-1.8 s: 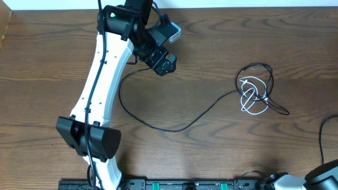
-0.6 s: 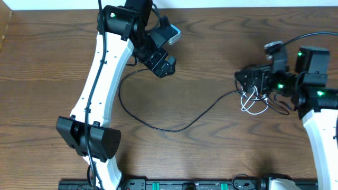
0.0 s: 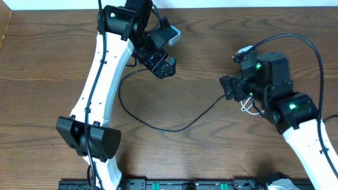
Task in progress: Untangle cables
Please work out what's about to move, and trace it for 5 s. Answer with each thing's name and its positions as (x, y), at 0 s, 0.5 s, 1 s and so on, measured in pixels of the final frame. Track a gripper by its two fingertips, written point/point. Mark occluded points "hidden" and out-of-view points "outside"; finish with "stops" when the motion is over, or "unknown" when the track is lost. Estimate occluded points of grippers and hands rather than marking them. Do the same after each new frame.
black cable: (218, 97) (218, 97) (218, 97) (218, 97) (218, 97) (218, 97) (218, 97) (217, 95) (235, 103) (260, 111) (249, 100)
white cable: (253, 96) (253, 96) (253, 96) (253, 96) (253, 96) (253, 96) (253, 96) (251, 87) (278, 97) (314, 113) (295, 86)
robot's left gripper: (156, 57)/(172, 74) (157, 57)/(173, 74) (163, 55)/(178, 73) (163, 57)/(178, 75) (156, 53)/(174, 70) (152, 53)/(173, 68) stops
robot's right gripper: (221, 79)/(246, 70) (235, 81)/(265, 74) (247, 91)/(279, 87) (219, 80)/(249, 75) (244, 97)/(274, 101) (235, 82)/(263, 91) (229, 93)/(253, 101) (245, 89)/(245, 89) outside outside (326, 28)/(326, 28)

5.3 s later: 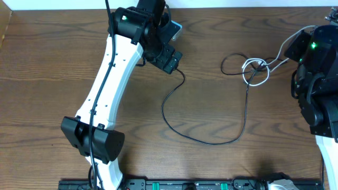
black cable: (231, 91) (232, 93) (232, 94) (232, 94) (232, 94) (233, 94) (234, 96) (237, 100) stops
white cable: (268, 62) (267, 65) (265, 66) (265, 67) (266, 67) (268, 68) (267, 71) (271, 75) stops
robot's left gripper: (154, 53)/(175, 68) (173, 56)/(191, 69) (208, 64)/(220, 88) (206, 63)/(216, 86) (219, 69)/(228, 92) (225, 63)/(235, 86) (225, 69)/(234, 91) (232, 79)/(232, 79) (225, 72)/(235, 93) (228, 81)/(237, 102) (244, 79)/(252, 100)
robot's right gripper: (316, 29)/(316, 29) (301, 30)/(301, 30) (295, 31)/(295, 31) (296, 32)/(296, 32) (297, 32)/(297, 32) (300, 35)/(300, 35) (302, 37)/(302, 37) (305, 38)/(305, 38) (306, 39)/(306, 39) (302, 35)/(302, 35) (303, 33)/(303, 33)

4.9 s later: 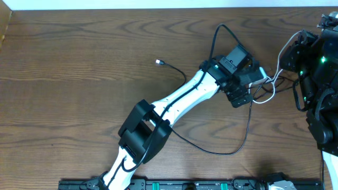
black cable: (238, 101) (236, 97) (231, 93) (221, 88) (199, 87) (174, 87) (175, 87) (165, 86) (165, 85) (168, 96) (171, 101)
white cable: (271, 75) (268, 71) (268, 68) (269, 64) (265, 71) (261, 79) (267, 82) hidden hidden hidden hidden
robot's left gripper: (242, 80)/(250, 101) (244, 83)/(245, 84) (239, 79)/(239, 80) (229, 61)/(229, 62) (183, 33)/(183, 34) (128, 30)/(129, 31) (124, 31)/(125, 32) (124, 31)/(125, 32) (128, 33)/(129, 34) (156, 67)/(156, 68) (158, 90)/(167, 99)
robot's right gripper: (303, 33)/(303, 33) (303, 34)/(303, 34) (310, 36)/(310, 36) (321, 36)/(321, 36) outside outside outside outside outside outside (273, 46)/(310, 52)

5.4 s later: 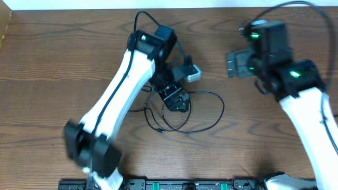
black cable: (174, 106) (171, 105) (171, 105) (171, 105) (172, 103) (174, 99) (218, 96) (261, 93) (296, 92) (298, 101) (300, 109)
robot's left gripper: (175, 91)/(185, 111) (89, 47)/(125, 66) (58, 55)/(102, 64) (65, 52)/(107, 62) stops
robot's right gripper: (228, 60)/(260, 53) (189, 86)/(210, 71) (182, 100)/(197, 83) (174, 102)/(188, 83) (171, 96)/(176, 86) (183, 83)/(183, 83) (226, 29)/(226, 29) outside outside outside outside

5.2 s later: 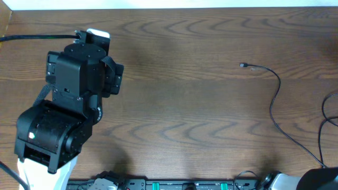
black cable: (301, 112) (301, 112) (301, 112) (301, 112) (304, 111) (313, 112) (322, 118) (330, 122) (330, 125) hidden hidden
robot's left gripper: (67, 53)/(108, 64) (67, 54)/(108, 64) (71, 54)/(112, 66) (74, 54)/(113, 65) (74, 54)/(114, 65) (75, 54)/(114, 66) (76, 54)/(115, 66) (76, 53)/(115, 65) (57, 56)/(99, 59) (20, 111)/(64, 97) (22, 156)/(53, 131)
robot's right gripper: outside (298, 72)/(326, 89) (271, 84)/(295, 96) (265, 90)/(283, 97) (271, 95)/(271, 95) (331, 81)/(331, 81) outside outside (336, 22)/outside (324, 82)/outside (306, 109)/(332, 130)

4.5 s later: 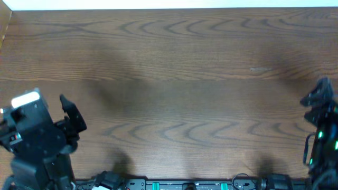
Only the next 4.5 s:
robot's left gripper: (20, 111)/(64, 97) (22, 156)/(53, 131) (23, 159)/(52, 133) (24, 159)/(52, 133) (22, 159)/(45, 134) (56, 129)/(73, 108) (73, 126)/(91, 107) (78, 126)/(97, 108) (79, 126)/(98, 108) (47, 154)/(56, 127)
robot's right gripper: (324, 82)/outside (306, 109)/(332, 130) (306, 108)/(330, 128) (302, 106)/(327, 125) (298, 108)/(323, 127) (297, 108)/(321, 126) (295, 109)/(319, 127) (292, 109)/(317, 127) (259, 101)/(285, 105) (260, 100)/(288, 104)

